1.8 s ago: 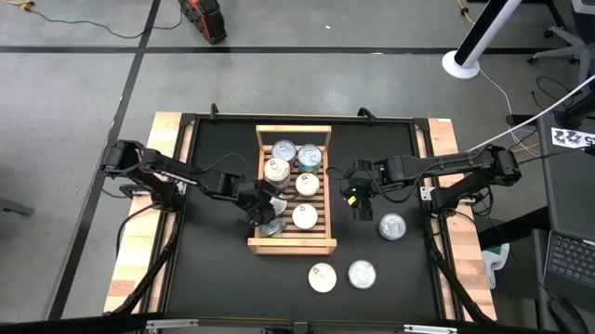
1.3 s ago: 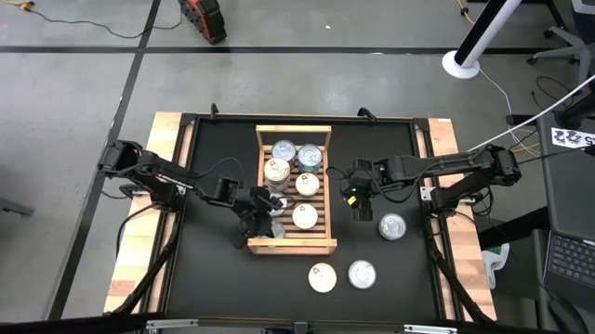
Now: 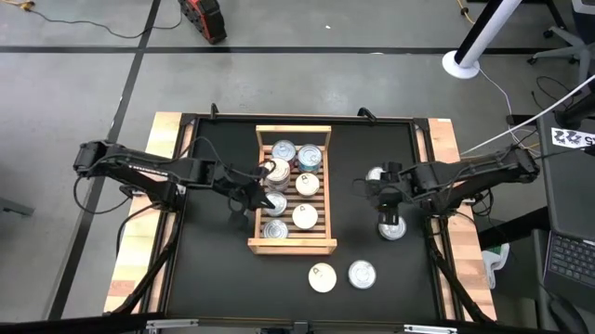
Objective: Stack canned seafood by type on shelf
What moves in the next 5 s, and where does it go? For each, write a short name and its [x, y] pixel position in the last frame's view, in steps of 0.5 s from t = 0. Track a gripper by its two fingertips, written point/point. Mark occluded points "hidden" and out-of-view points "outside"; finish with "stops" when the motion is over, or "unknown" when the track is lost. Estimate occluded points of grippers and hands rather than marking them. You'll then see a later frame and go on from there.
teal can with silver lid: [392, 227] [392, 227] [392, 227] [392, 227] [390, 225] [388, 222] [382, 217] [366, 205] [347, 186] [338, 167] [328, 156]
right gripper: [382, 178]/[380, 209] [387, 193]/[380, 220] [391, 208]/[380, 232] [394, 218]/[380, 237] [393, 219]/[380, 234] [390, 218]/[379, 231] [384, 214]/[373, 227] [367, 205]/[359, 216] [348, 186]/[341, 196] [339, 168]/[333, 179] [331, 156]/[326, 168]

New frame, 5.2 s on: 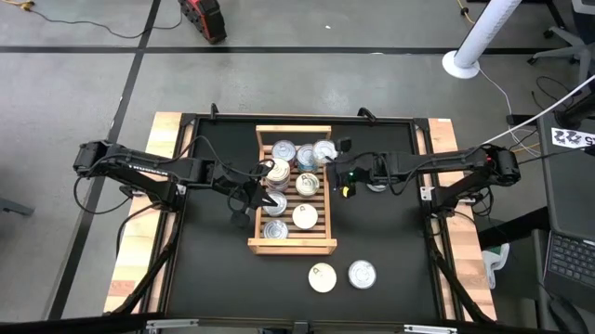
teal can with silver lid: [324, 153] [311, 152] stops
right gripper: [327, 153]/[324, 165] [319, 152]/[314, 164] [319, 151]/[314, 163] [318, 152]/[314, 164] [316, 148]/[313, 165] [322, 149]/[318, 170] [339, 161]/[333, 180] [354, 194]/[348, 212] [368, 239]/[362, 260] [369, 259]/[361, 283] [365, 263]/[358, 285]

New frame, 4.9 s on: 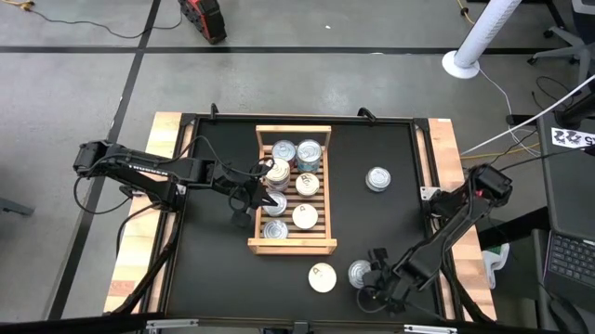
silver can: [362, 275] [361, 273] [359, 254] [358, 243] [358, 238] [361, 230] [356, 222] [354, 215] [354, 208] [350, 203] [341, 194]
left gripper: [272, 170]/[277, 205] [272, 170]/[277, 205] [272, 170]/[277, 205] [272, 170]/[277, 205] [272, 170]/[277, 205] [272, 170]/[277, 205] [272, 170]/[277, 205] [272, 170]/[277, 205] [275, 172]/[282, 201] [288, 182]/[287, 201] [304, 191]/[300, 204]
right gripper: [365, 263]/[358, 286] [365, 266]/[358, 281] [365, 252]/[358, 265] [365, 241]/[358, 254] [363, 236]/[356, 249] [365, 228]/[358, 242] [359, 221]/[352, 234] [358, 215]/[351, 228] [358, 208]/[352, 221] [354, 203]/[349, 216] [344, 194]/[339, 208]

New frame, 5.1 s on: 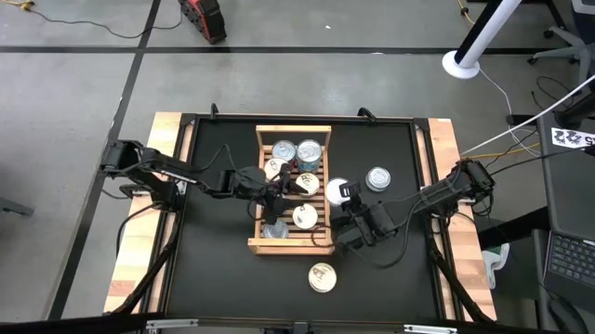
wooden slatted shelf: [293, 190] [293, 190] [293, 190] [293, 190] [293, 190] [293, 190] [293, 190] [290, 193] [284, 200] stops
teal can with silver lid: [309, 153] [309, 153] [309, 153] [309, 153] [309, 153] [309, 153] [309, 153] [308, 156] [305, 163] stops
silver can: [338, 192] [322, 190] [315, 189] [312, 188] [309, 186] [308, 187] [297, 205] [287, 211] [271, 210] [274, 207] [247, 229]
silver can: [275, 231] [275, 231] [275, 231] [275, 231] [275, 231] [275, 231] [275, 231] [271, 233] [263, 239] stops
left gripper: [308, 192]/[303, 205] [311, 192]/[308, 203] [311, 192]/[308, 203] [310, 192]/[307, 203] [310, 192]/[306, 202] [309, 194]/[306, 200] [300, 207]/[296, 215] [289, 212]/[284, 222] [274, 212]/[268, 223] [277, 208]/[271, 220] [251, 229]/[245, 241]
right gripper: [341, 192]/[337, 206] [326, 189]/[321, 203] [320, 187]/[314, 202] [317, 186]/[312, 201] [314, 185]/[310, 199] [311, 180]/[308, 205] [310, 179]/[307, 208] [310, 179]/[307, 208] [309, 180]/[307, 208] [308, 184]/[306, 213] [306, 194]/[303, 221]

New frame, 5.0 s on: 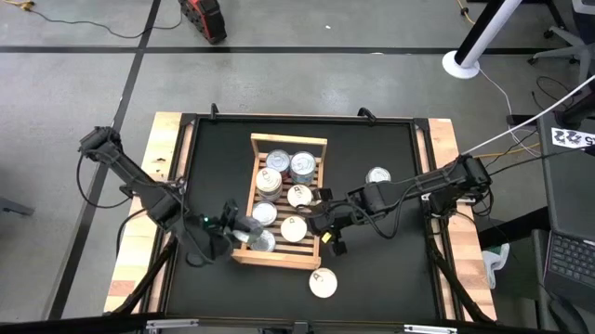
wooden slatted shelf: [284, 201] [285, 201] [289, 200] [292, 196] [295, 190] [297, 183] [299, 177] stops
teal can with silver lid: [303, 165] [303, 165] [302, 161] [303, 156] [304, 150] [304, 142] [305, 137] stops
silver can: [247, 229] [253, 238] [268, 239] [278, 234] [283, 229] [288, 219] [290, 213] stops
silver can: [262, 241] [264, 241] [274, 240] [282, 235] [286, 229] [290, 221] hidden hidden hidden hidden hidden
left gripper: [251, 229]/[245, 241] [255, 239]/[249, 249] [268, 241]/[263, 251] [278, 237]/[273, 247] [283, 232]/[278, 241] [286, 222]/[282, 231] [288, 214]/[284, 224] [288, 209]/[284, 221] [282, 199]/[280, 215] [278, 193]/[278, 208] [271, 192]/[276, 206]
right gripper: [306, 194]/[303, 221] [304, 192]/[301, 219] [303, 193]/[301, 220] [303, 193]/[301, 220] [303, 193]/[301, 220] [303, 193]/[301, 220] [303, 193]/[301, 220] [305, 194]/[303, 221] [319, 204]/[315, 232] [339, 232]/[331, 261] [344, 253]/[336, 283]

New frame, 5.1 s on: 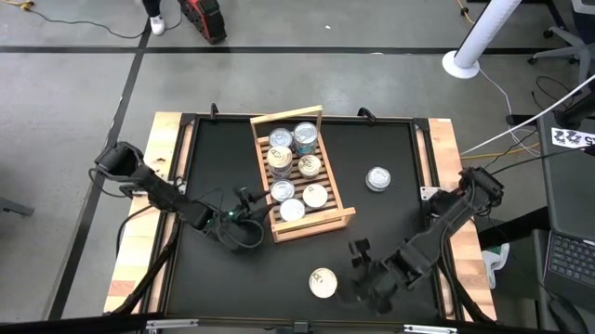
gold pull-tab can: [323, 283] [323, 283] [323, 283] [323, 283] [315, 274] [308, 267] [303, 266] [296, 264] [289, 261] stops
left gripper: [270, 192]/[275, 205] [266, 198]/[272, 212] [263, 204]/[269, 218] [259, 211]/[266, 225] [264, 233]/[263, 250] [270, 256]/[264, 275] [281, 276]/[276, 293] [286, 275]/[283, 290] [288, 267]/[285, 280] stops
right gripper: [345, 257]/[337, 288] [337, 263]/[331, 289] [330, 269]/[325, 290] [323, 275]/[320, 291] [316, 267]/[313, 283] [310, 261]/[307, 276] [306, 259]/[302, 275] [300, 257]/[297, 273] [293, 255]/[292, 272] stops

